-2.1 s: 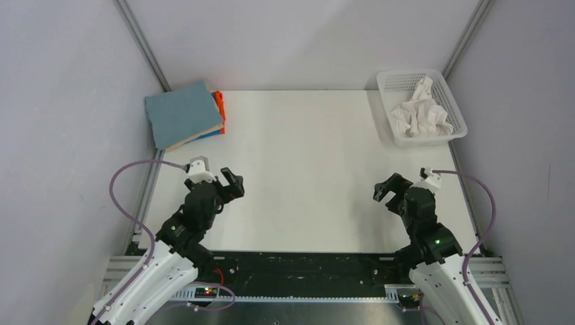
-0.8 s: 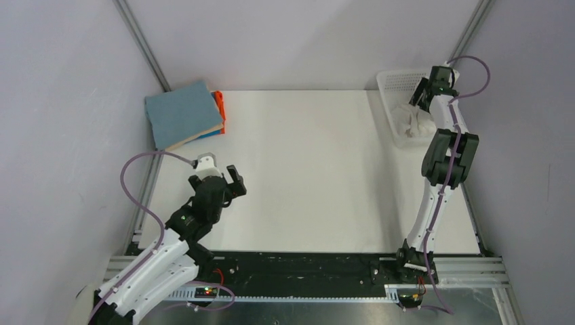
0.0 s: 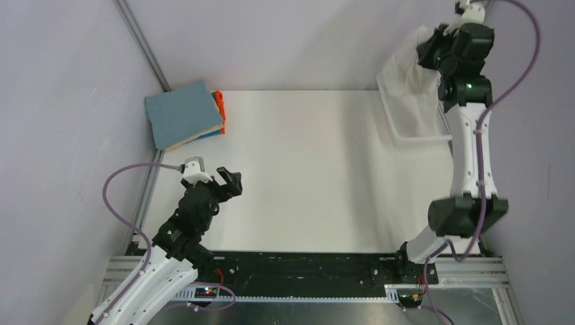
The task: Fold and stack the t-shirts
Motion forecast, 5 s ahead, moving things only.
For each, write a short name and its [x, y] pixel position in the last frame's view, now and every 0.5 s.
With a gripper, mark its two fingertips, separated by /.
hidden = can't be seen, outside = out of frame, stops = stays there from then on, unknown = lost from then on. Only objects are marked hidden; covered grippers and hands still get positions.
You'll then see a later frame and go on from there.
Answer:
white t-shirt: [415, 83] [338, 119] [325, 192] [325, 192] [325, 192] [323, 188] [321, 185] [319, 181] [309, 172] [292, 163] [281, 193]
robot's left gripper: [215, 180]/[239, 173] [218, 184]/[241, 176] [222, 199]/[245, 191] [226, 206]/[249, 197] [228, 205]/[251, 197] [243, 194]/[265, 187] [265, 186]/[275, 184] [272, 180]/[272, 180] [234, 146]/[234, 146] [138, 136]/[138, 136] [99, 130]/[99, 130]
robot's right gripper: [421, 47]/[421, 47] [356, 79]/[356, 79] [360, 173]/[383, 176] [318, 220]/[344, 214] [319, 235]/[332, 233] [336, 216]/[336, 216] [350, 214]/[350, 214] [357, 203]/[357, 203] [378, 159]/[378, 159] [435, 128]/[435, 128] [455, 110]/[455, 110]

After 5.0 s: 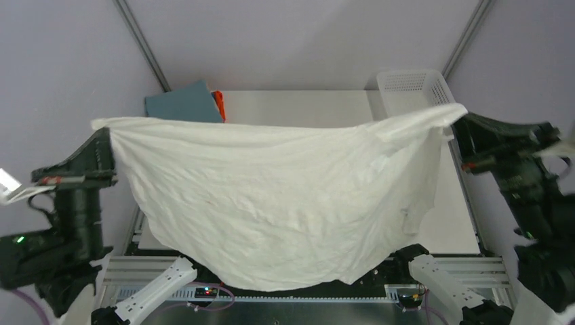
white t-shirt: [280, 196] [291, 200] [295, 200] [295, 198] [295, 197] [296, 197] [299, 191] [306, 176] stops
robot's left gripper: [107, 124]/[107, 124] [201, 129]/[212, 124] [214, 136]/[237, 127] [217, 164]/[240, 154] [222, 177]/[244, 168] [226, 179]/[248, 170] [232, 170]/[253, 160] [238, 154]/[258, 144] [225, 143]/[247, 131] [203, 217]/[224, 200] [205, 222]/[219, 209]
robot's right gripper: [449, 103]/[449, 103] [365, 108]/[368, 108] [341, 115]/[363, 118] [340, 141]/[361, 147] [337, 143]/[357, 151] [358, 150]/[377, 162] [360, 144]/[378, 156] [356, 126]/[376, 136] [340, 122]/[364, 124] [313, 218]/[336, 205] [321, 267]/[336, 248]

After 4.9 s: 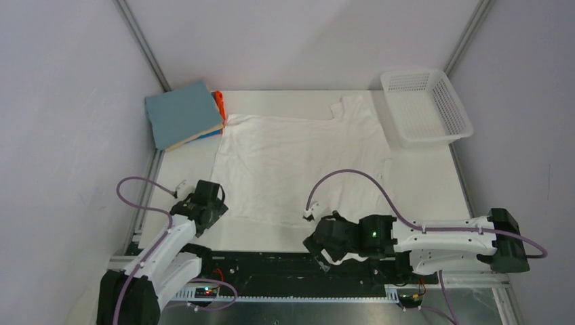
robot's left gripper: [202, 227]/[219, 211] [215, 208]/[216, 207] [218, 202]/[218, 202] [218, 202]/[218, 202] [212, 217]/[212, 217] [216, 197]/[216, 197] [220, 184]/[220, 184] [220, 174]/[220, 174] [211, 175]/[229, 157] [229, 174]/[249, 160] [232, 185]/[252, 173]
robot's right gripper: [317, 259]/[335, 240] [329, 267]/[345, 251] [338, 255]/[342, 253] [339, 253]/[339, 253] [345, 265]/[345, 265] [348, 215]/[348, 215] [349, 190]/[349, 190] [350, 176]/[350, 176] [347, 153]/[364, 142] [335, 189]/[353, 171] [361, 175]/[379, 159]

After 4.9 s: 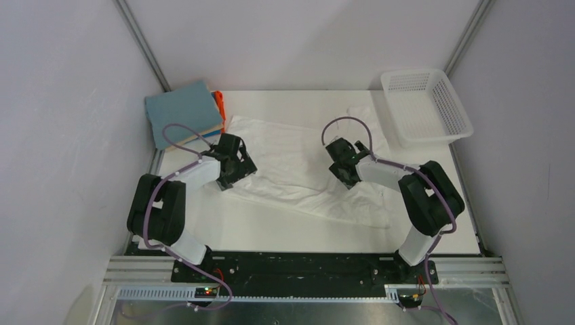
white t-shirt: [306, 169] [306, 169] [307, 170] [307, 176] [307, 189] [307, 197] stops
robot's left gripper: [232, 185]/[253, 173] [232, 184]/[252, 172] [234, 172]/[255, 160] [233, 191]/[253, 179] [240, 218]/[254, 203] [234, 232]/[251, 215] [209, 186]/[230, 169] [203, 167]/[219, 154] [212, 160]/[222, 151] [217, 166]/[222, 162] [220, 166]/[220, 166]
robot's right gripper: [357, 179]/[375, 162] [373, 149]/[399, 145] [328, 187]/[352, 187] [327, 201]/[349, 202] [342, 216]/[366, 218] [350, 210]/[373, 215] [345, 148]/[368, 155] [331, 112]/[353, 116] [328, 119]/[349, 122] [331, 118]/[352, 122] [333, 117]/[353, 120]

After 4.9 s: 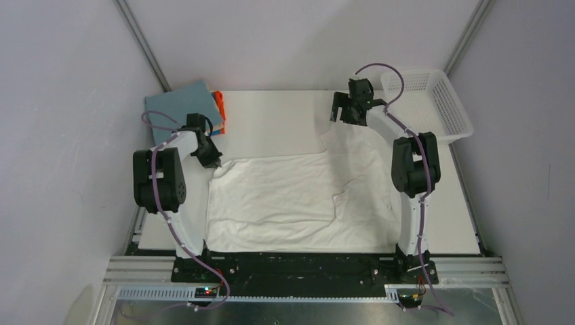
white t-shirt: [307, 198] [307, 198] [307, 198] [307, 200] [307, 210] [306, 216] [306, 217] [306, 217] [305, 217] [295, 217] [293, 216]
robot's left gripper: [220, 166]/[220, 166] [220, 163]/[220, 163] [217, 162]/[217, 162] [220, 169]/[220, 169] [217, 186]/[217, 186] [210, 190]/[210, 190] [208, 198]/[208, 198] [189, 201]/[207, 180] [233, 198]/[255, 187] [206, 210]/[225, 194] [215, 206]/[235, 191]
robot's right gripper: [333, 119]/[353, 122] [332, 117]/[350, 119] [346, 129]/[347, 129] [353, 133]/[353, 133] [362, 160]/[362, 160] [376, 191]/[376, 191] [370, 211]/[370, 211] [355, 237]/[384, 236] [334, 214]/[359, 217] [336, 246]/[361, 246] [330, 211]/[353, 220]

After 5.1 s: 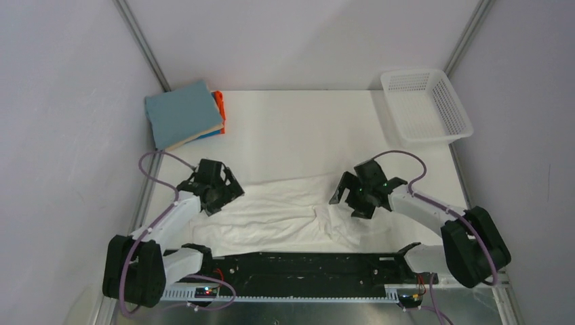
white t-shirt: [294, 216] [295, 190] [305, 174] [305, 173] [305, 173] [304, 174] [304, 178] [303, 180] [304, 165] [304, 157] [304, 154]
robot's left gripper: [221, 208]/[242, 194] [243, 209]/[266, 200] [295, 216]/[319, 212] [272, 208]/[296, 207] [250, 240]/[269, 239] [268, 246]/[269, 246] [266, 254]/[266, 254] [270, 246]/[270, 246] [273, 191]/[273, 191] [281, 157]/[281, 157] [283, 150]/[283, 150]
robot's right gripper: [331, 202]/[352, 213] [331, 149]/[350, 161] [303, 111]/[321, 119] [322, 112]/[345, 118] [318, 221]/[343, 217] [312, 253]/[332, 249] [322, 256]/[322, 256] [323, 253]/[323, 253] [326, 210]/[326, 210] [325, 177]/[325, 177] [326, 166]/[326, 166]

